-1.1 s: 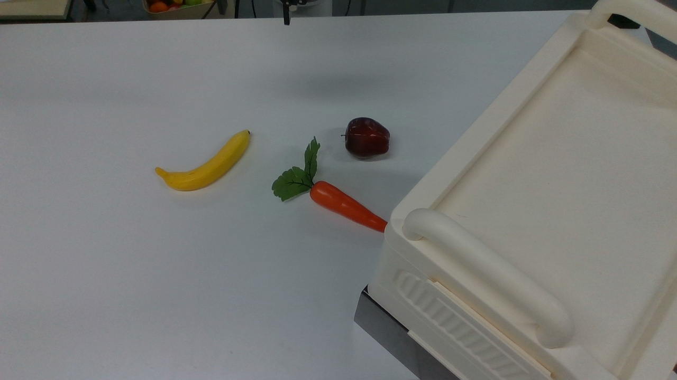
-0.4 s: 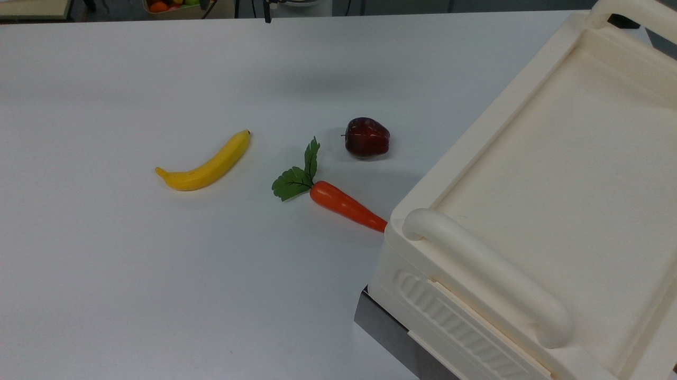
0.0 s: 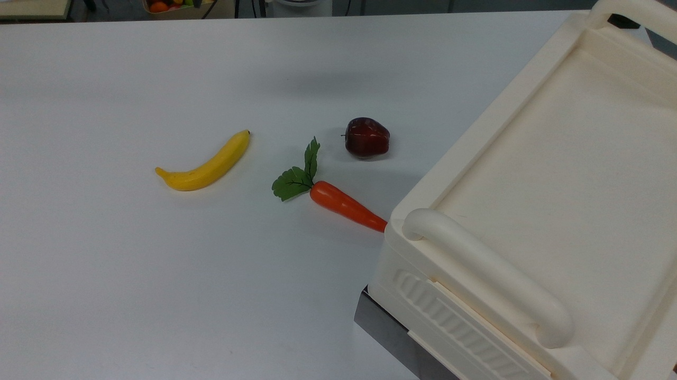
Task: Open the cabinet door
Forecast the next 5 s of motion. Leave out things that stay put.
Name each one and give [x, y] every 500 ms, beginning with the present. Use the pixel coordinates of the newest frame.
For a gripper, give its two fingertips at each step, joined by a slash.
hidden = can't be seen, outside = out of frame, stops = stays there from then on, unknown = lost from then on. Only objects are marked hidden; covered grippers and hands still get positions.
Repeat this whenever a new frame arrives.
cream cabinet door with copper handle: hidden hidden hidden hidden hidden hidden hidden hidden [459, 139] [438, 131] [421, 126]
gripper: [203, 3]/[263, 12] [240, 9]/[303, 10] [322, 13]/[388, 5] [404, 49]/[461, 22] [468, 99]/[510, 67] [496, 100]/[526, 76] [503, 97]/[511, 91] [503, 96]/[509, 91] [487, 87]/[493, 82] [428, 75]/[447, 59] [359, 14]/outside

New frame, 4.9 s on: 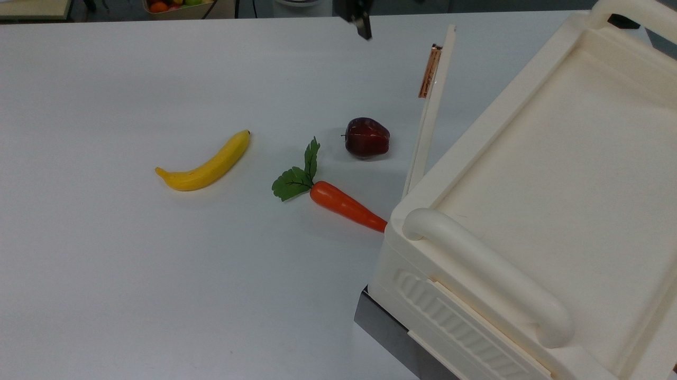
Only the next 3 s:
cream cabinet door with copper handle: [423, 127] [413, 126] [408, 126] [401, 128] [380, 135] [332, 158] [294, 190]
gripper: [366, 32]/[414, 0] outside outside [458, 71]/[511, 50] [416, 99]/[470, 82] [308, 116]/[369, 109] [259, 112]/[318, 110]

